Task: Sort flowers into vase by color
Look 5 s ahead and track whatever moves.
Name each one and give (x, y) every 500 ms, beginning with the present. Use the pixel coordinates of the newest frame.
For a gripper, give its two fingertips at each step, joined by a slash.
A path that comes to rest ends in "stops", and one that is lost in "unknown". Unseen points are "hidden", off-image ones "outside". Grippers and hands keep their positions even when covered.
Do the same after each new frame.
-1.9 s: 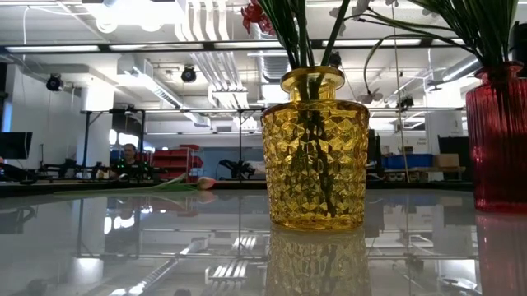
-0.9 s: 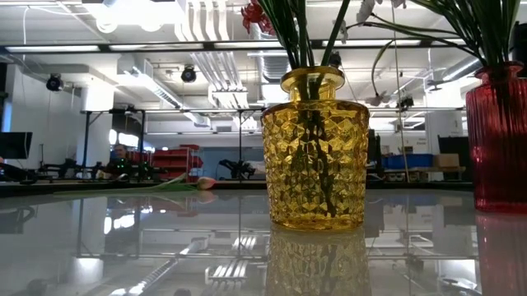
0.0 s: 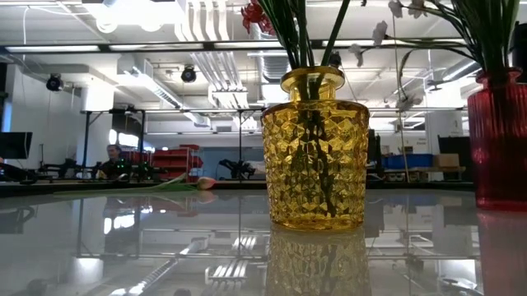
pink tulip with green stem: (156, 186) (156, 186) (156, 186) (156, 186) (156, 186) (156, 186) (156, 186) (156, 186) (159, 177) (167, 156) (175, 135)
robot's left gripper: outside outside outside outside outside outside (230, 31)/(236, 20) (179, 125)/(187, 123) (164, 173)/(175, 173) (164, 197)/(171, 197) (188, 145)/(188, 145)

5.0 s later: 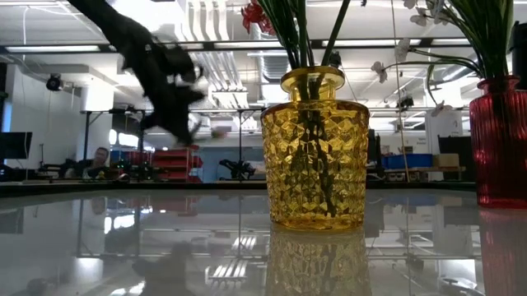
robot's left gripper: (188, 145)/(188, 145) outside outside outside outside outside outside outside outside outside outside

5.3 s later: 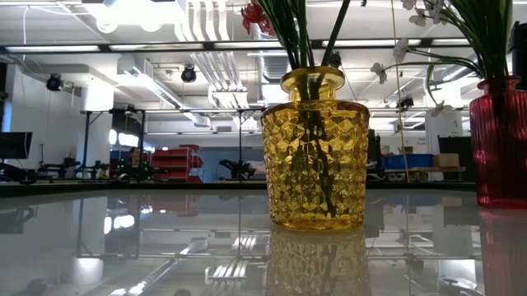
red ribbed glass vase: (503, 146) (503, 146) (503, 146) (503, 146) (503, 146) (503, 146) (501, 146) (497, 146) (495, 146) stops
white flowers with long green leaves: (478, 64) (478, 64) (478, 64) (478, 64) (478, 64) (478, 64) (475, 64) (472, 63) (469, 62) (466, 61) (464, 60)
robot's right gripper: outside outside outside outside outside outside outside outside outside outside (458, 20)/(458, 20)

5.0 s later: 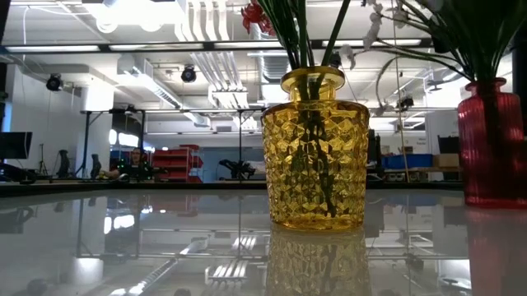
robot's left gripper: outside outside outside outside outside outside outside (195, 34)/(201, 26) (196, 70)/(202, 65) (187, 83)/(189, 80) (162, 84)/(166, 81)
robot's right gripper: (458, 20)/(458, 20) (452, 33)/(452, 33) (463, 16)/(446, 29) outside outside/(463, 9) outside outside outside outside outside (430, 3)/(420, 20)

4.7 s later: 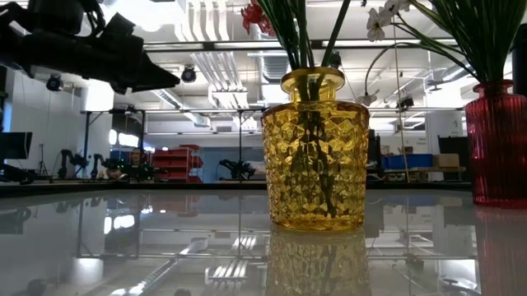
robot's left gripper: (176, 83)/(180, 81) (152, 85)/(155, 83) (133, 92)/(135, 90) (132, 92)/(134, 90) (133, 93)/(134, 90) (135, 85)/(132, 80) (135, 77)/(130, 72) (133, 76)/(127, 69) (132, 68)/(123, 61) (133, 69)/(125, 62) (143, 80)/(139, 75)
robot's right gripper: outside (426, 16)/(417, 33) outside/(420, 1) (448, 47)/(462, 55) (445, 107)/(460, 117) (418, 120)/(429, 128) (416, 126)/(420, 132) (421, 113)/(414, 120) (422, 93)/(410, 103) stops

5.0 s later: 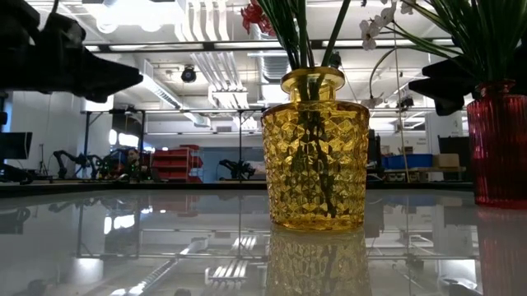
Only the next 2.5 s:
robot's left gripper: (143, 80)/(139, 75) (145, 95)/(141, 88) (146, 98)/(142, 91) (146, 103)/(143, 97) stops

